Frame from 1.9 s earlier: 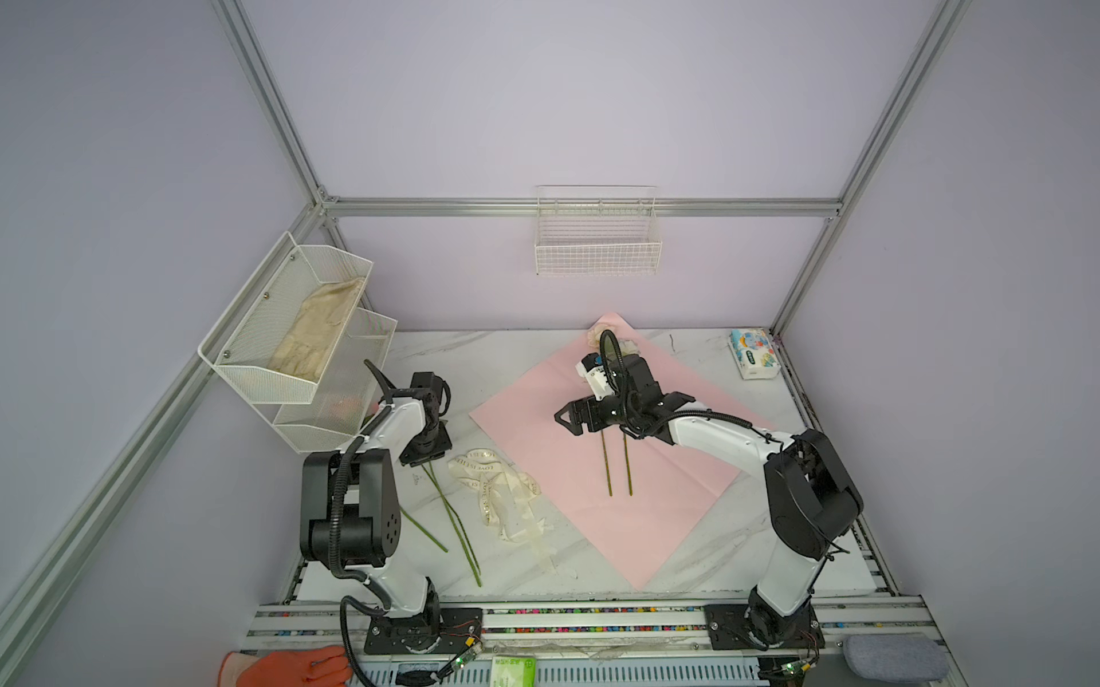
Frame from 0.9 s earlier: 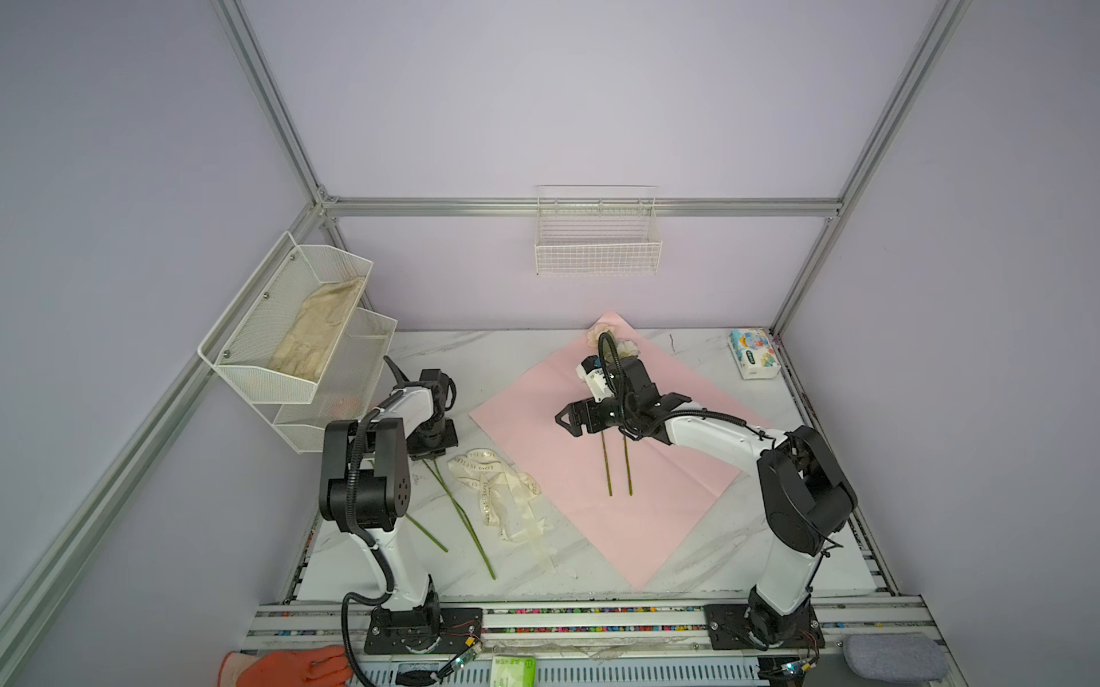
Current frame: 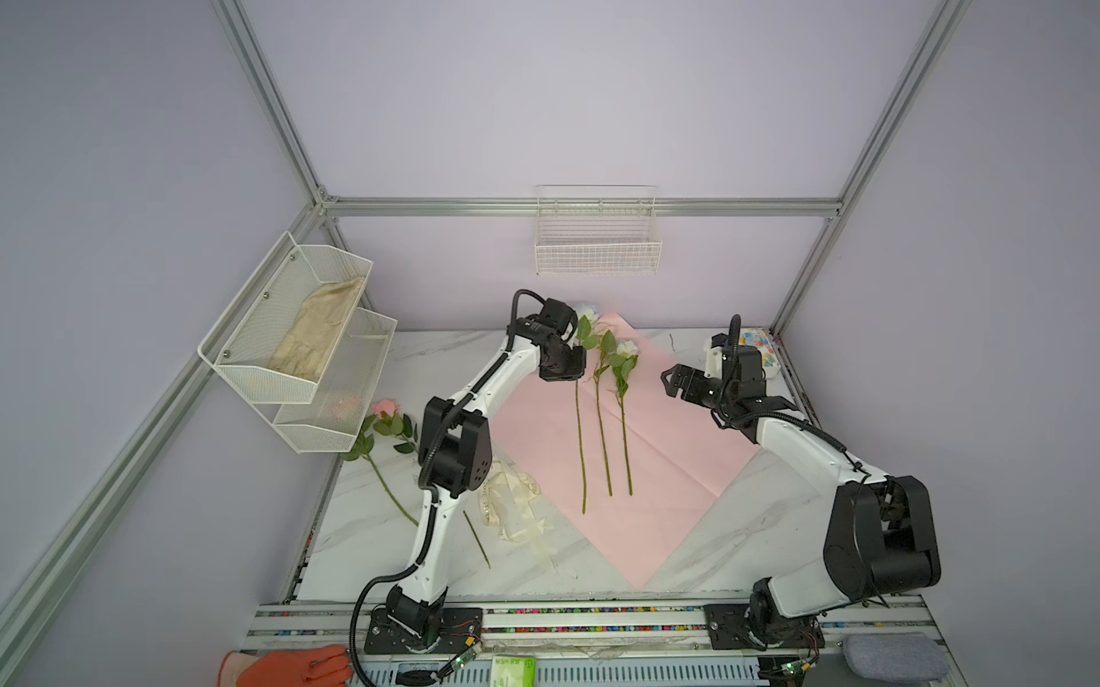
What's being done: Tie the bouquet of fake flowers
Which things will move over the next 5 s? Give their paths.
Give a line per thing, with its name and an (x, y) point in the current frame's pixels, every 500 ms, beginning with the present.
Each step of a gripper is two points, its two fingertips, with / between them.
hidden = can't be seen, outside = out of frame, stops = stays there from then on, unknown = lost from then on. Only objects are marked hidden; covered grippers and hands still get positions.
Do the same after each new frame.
long white rose: (581, 397) (607, 400) (612, 397) (616, 394) (617, 404) stops
light pink rose: (426, 472) (426, 472) (426, 472) (426, 472) (426, 472) (426, 472) (426, 472) (427, 474) (472, 427) (557, 384) (583, 396)
robot's left gripper: (581, 374)/(581, 374) (606, 381)/(607, 381) (588, 371)/(589, 371) (614, 374)/(614, 374) (607, 386)/(618, 384) (546, 374)/(563, 372) (421, 459)/(439, 450) (425, 474)/(432, 471) (446, 433)/(447, 433) (570, 378)/(571, 378) (588, 394)/(591, 394)
robot's right gripper: (662, 375)/(694, 385) (657, 384)/(687, 394) (653, 389)/(681, 399) (652, 390)/(680, 400) (652, 390)/(680, 400) (636, 387)/(661, 395) (569, 403)/(594, 400) (550, 416)/(575, 409) (593, 389)/(624, 388) (648, 379)/(679, 388) (646, 383)/(676, 393)

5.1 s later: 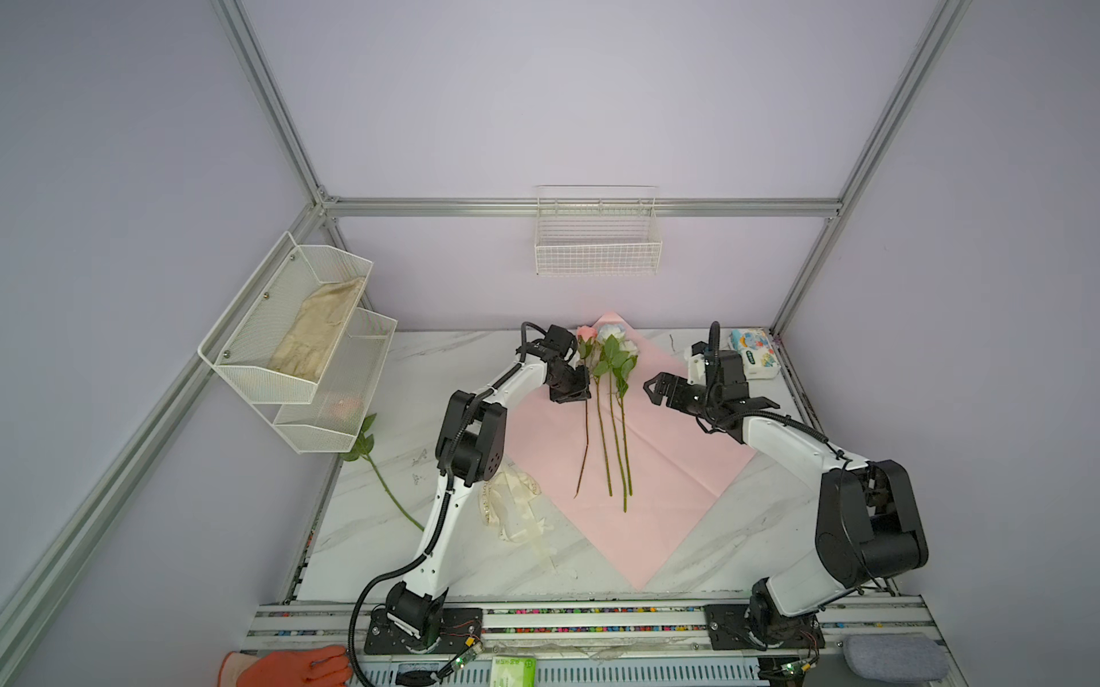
coral rose: (380, 471) (380, 471) (380, 471) (380, 471) (380, 471) (380, 471) (384, 468) (396, 462) (443, 445) (431, 453) (428, 455)
robot's left gripper: (589, 396)/(592, 395) (586, 397)/(597, 394) (560, 385)/(576, 382) (418, 454)/(445, 442) (408, 537)/(432, 512) (426, 539)/(438, 523) (432, 529)/(436, 524) (441, 519)/(441, 518) (467, 512)/(467, 512) (452, 517)/(469, 506) (421, 450)/(438, 444)
robot's right gripper: (645, 385)/(675, 395) (643, 387)/(673, 397) (637, 383)/(664, 392) (587, 392)/(612, 392) (584, 392)/(610, 391) (584, 394)/(610, 394) (584, 398)/(610, 398) (586, 399)/(612, 398) (587, 395)/(615, 394) stops

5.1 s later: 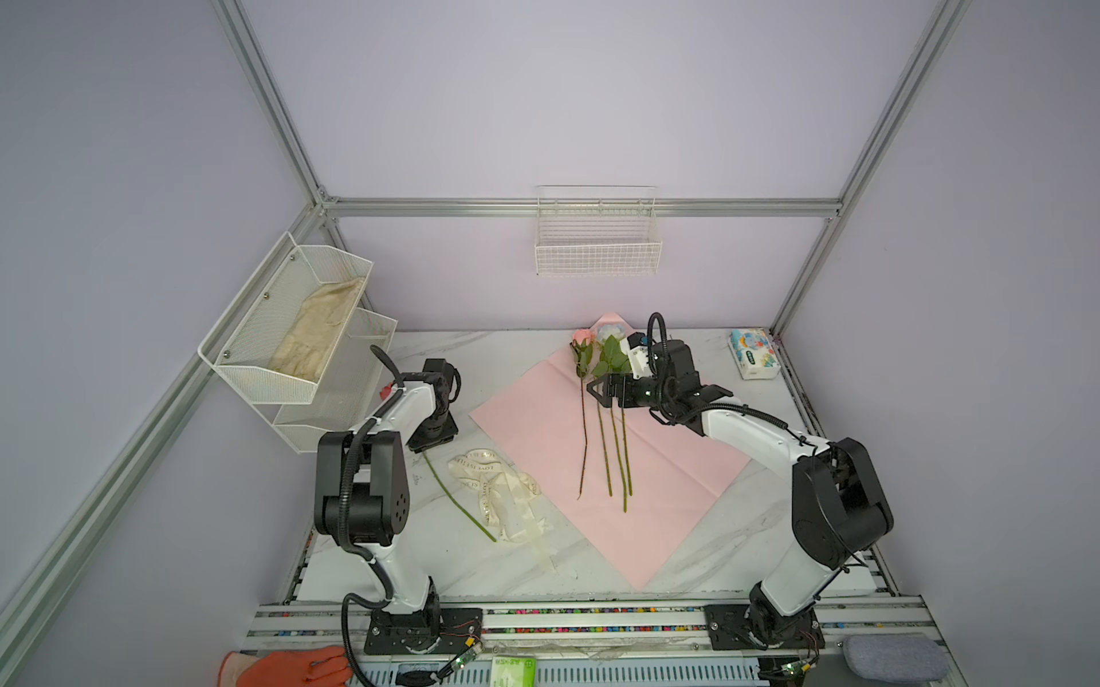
coral rose: (428, 455) (428, 455) (435, 446) (500, 414) (591, 396) (603, 403) stops
robot's left gripper: (420, 449)/(436, 443) (416, 456)/(426, 452) (426, 449)/(427, 448) (494, 391)/(495, 391) (590, 392)/(591, 392) (600, 392)/(601, 392) (607, 398)/(608, 398) (602, 389)/(613, 387) (580, 394)/(599, 392) (548, 473)/(566, 470) (551, 477)/(570, 474)
robot's right gripper: (587, 388)/(614, 387) (585, 386)/(613, 385) (587, 385)/(616, 384) (673, 363)/(704, 376) (665, 379)/(692, 392) (659, 387)/(686, 399) (658, 390)/(685, 402) (658, 390)/(685, 402) (676, 387)/(703, 406) (668, 470)/(695, 488) (665, 519)/(692, 541)

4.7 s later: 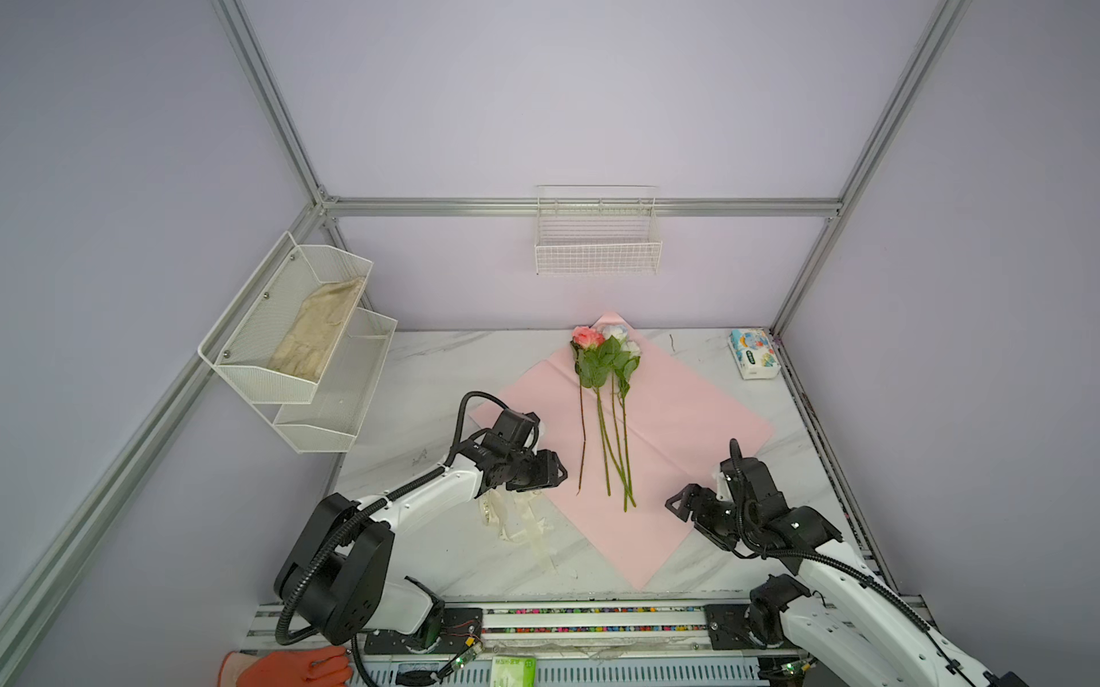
pink wrapping paper: (622, 447) (622, 447) (621, 441) (610, 421) stops
robot's left gripper: (547, 478)/(567, 475) (550, 483)/(569, 480) (551, 488)/(570, 483) (546, 489)/(568, 483) (549, 491)/(574, 485) (587, 514)/(608, 541) (594, 524)/(604, 555) (601, 511)/(601, 512) stops
robot's right gripper: (667, 504)/(694, 525) (662, 522)/(689, 544) (645, 503)/(669, 527) (627, 468)/(648, 492) (628, 471)/(647, 495) (624, 469)/(643, 493) (624, 467)/(642, 492) (630, 473)/(653, 498) (653, 475)/(664, 483) (619, 476)/(620, 477) (620, 496)/(623, 497)

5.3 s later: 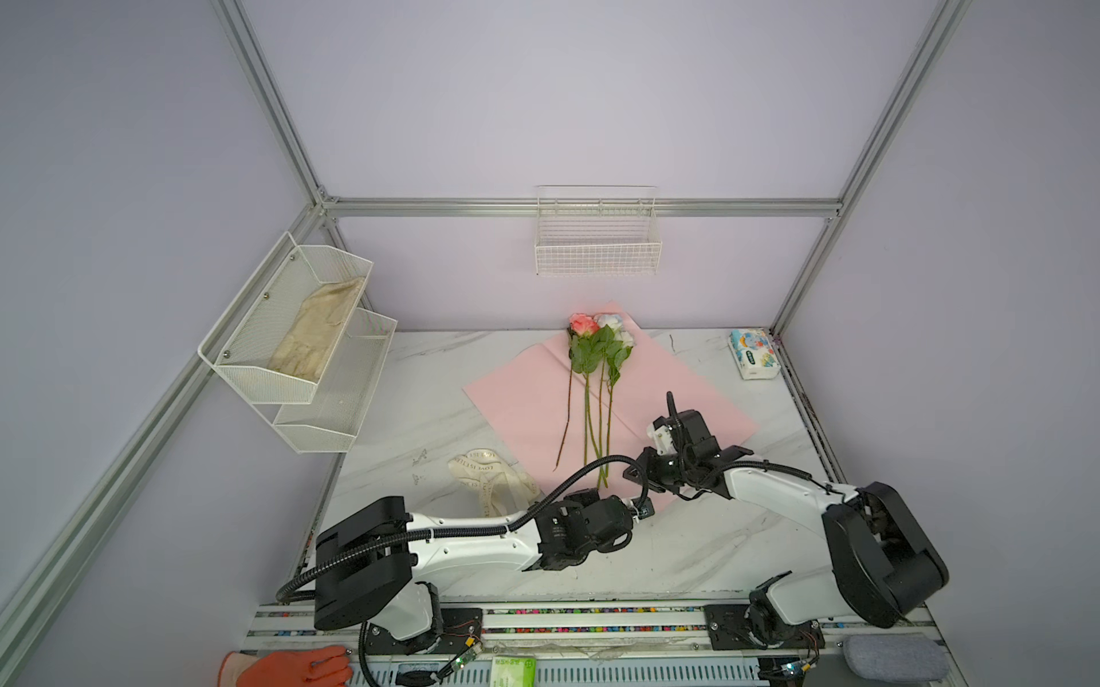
cream ribbon: (498, 493) (498, 493) (498, 493) (498, 493) (498, 493) (498, 493) (504, 497) (504, 505) (489, 518) (481, 524) (481, 524)
robot's left gripper: (601, 501)/(601, 502) (601, 467)/(601, 468) (606, 450)/(606, 450) (612, 441)/(612, 441) (606, 435)/(606, 436) (590, 422)/(608, 437) (533, 459)/(548, 459) (518, 481)/(525, 479) (482, 495)/(495, 491) (576, 484)/(584, 485) (571, 483)/(580, 483)
robot's right gripper: (624, 474)/(630, 477) (651, 461)/(656, 464) (631, 490)/(635, 493) (623, 477)/(628, 482) (617, 468)/(623, 474) (619, 475)/(625, 481) (618, 470)/(624, 476) (618, 471)/(625, 477) (618, 468)/(625, 474) (620, 466)/(626, 472) (626, 461)/(633, 467)

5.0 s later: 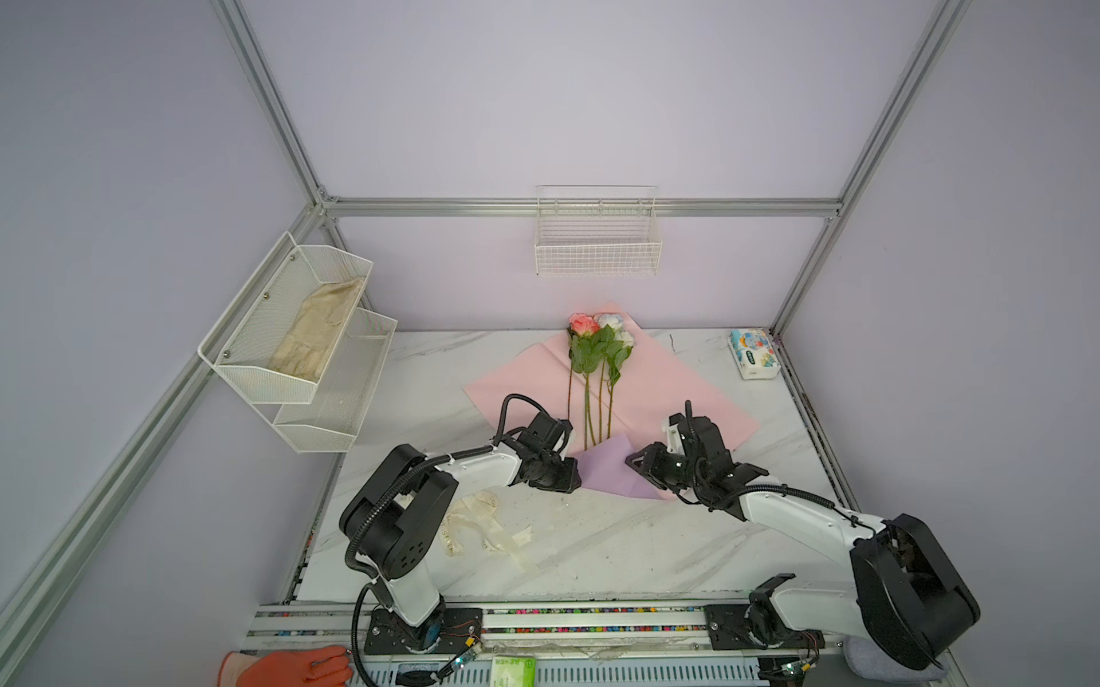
robot's left gripper: (571, 483)/(580, 483) (568, 472)/(577, 472) (565, 465)/(575, 464) (564, 446)/(579, 447) (590, 470)/(600, 473) (582, 477)/(592, 478) (576, 469)/(586, 469) (576, 463)/(587, 463) (575, 465)/(583, 465) (568, 472)/(573, 472) (552, 481)/(560, 480)
robot's right gripper: (626, 461)/(633, 467) (623, 506)/(631, 509) (631, 483)/(642, 487) (628, 465)/(640, 469) (630, 468)/(642, 474) (622, 465)/(633, 471) (596, 488)/(605, 490) (592, 474)/(601, 477) (601, 475)/(613, 478) (641, 483)/(652, 488) (649, 473)/(660, 478)

